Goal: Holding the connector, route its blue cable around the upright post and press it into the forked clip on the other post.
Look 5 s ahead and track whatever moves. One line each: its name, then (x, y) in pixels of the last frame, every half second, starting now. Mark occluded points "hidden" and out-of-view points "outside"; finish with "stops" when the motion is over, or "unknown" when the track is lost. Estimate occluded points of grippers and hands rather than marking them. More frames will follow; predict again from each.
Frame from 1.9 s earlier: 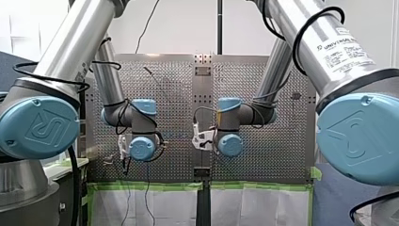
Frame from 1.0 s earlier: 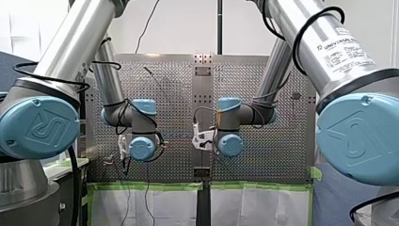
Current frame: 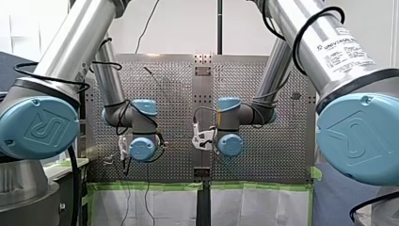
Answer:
blue cable with connector: (144, 190) (145, 191) (144, 191) (142, 191) (146, 189) (148, 183) (148, 177) (147, 171) (147, 165) (140, 159) (134, 154)
robot's left gripper: (157, 138) (158, 140) (158, 140) (158, 140) (163, 136) (161, 127) (162, 110) (157, 106) (151, 98) (139, 92) (125, 78)
robot's right gripper: (214, 133) (214, 132) (210, 136) (201, 154) (196, 158) (201, 135) (202, 115) (196, 91) (191, 85) (188, 75) (184, 64)

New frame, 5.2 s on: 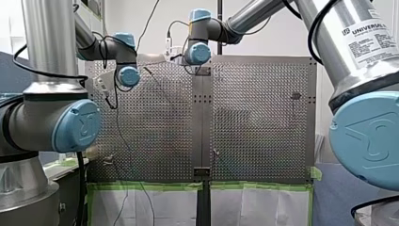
blue cable with connector: (133, 152) (133, 149) (134, 146) (134, 144) (135, 143) (136, 139) (137, 141) (137, 142) stops
robot's left gripper: (120, 74) (121, 64) (126, 67) (127, 65) (131, 63) (130, 52) (128, 55) (128, 63) (131, 73) (136, 85) (136, 86)
robot's right gripper: (183, 59) (185, 47) (188, 49) (190, 54) (191, 63) (192, 67) (192, 69) (192, 78) (193, 88) (193, 93) (193, 96)

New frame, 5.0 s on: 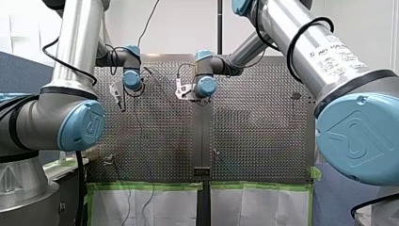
blue cable with connector: (138, 144) (142, 141) (145, 138) (148, 134) (152, 132) (155, 130) (157, 129) (158, 127) stops
robot's right gripper: (193, 96) (198, 105) (210, 114) (223, 123) (233, 131) (241, 153) (249, 180) (253, 192) (253, 196) (253, 212) (252, 202)

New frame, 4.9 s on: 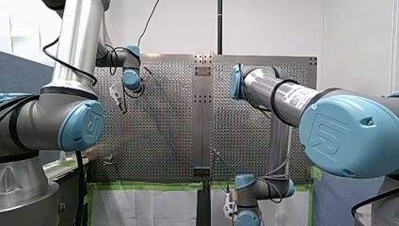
robot's left gripper: (136, 88) (135, 88) (135, 89) (130, 88) (125, 88) (121, 86) (119, 85) (123, 66) (128, 54) (132, 54) (139, 52)
robot's right gripper: (252, 205) (254, 194) (257, 179) (265, 162) (257, 151) (247, 159) stops

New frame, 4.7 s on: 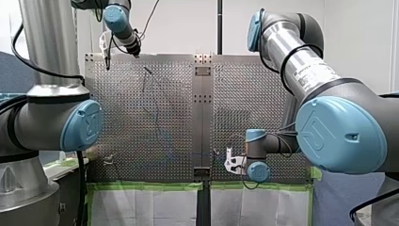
robot's left gripper: (135, 52) (140, 52) (139, 55) (134, 55) (131, 55) (131, 55) (131, 54) (138, 68) (146, 79) (159, 73) (157, 68)

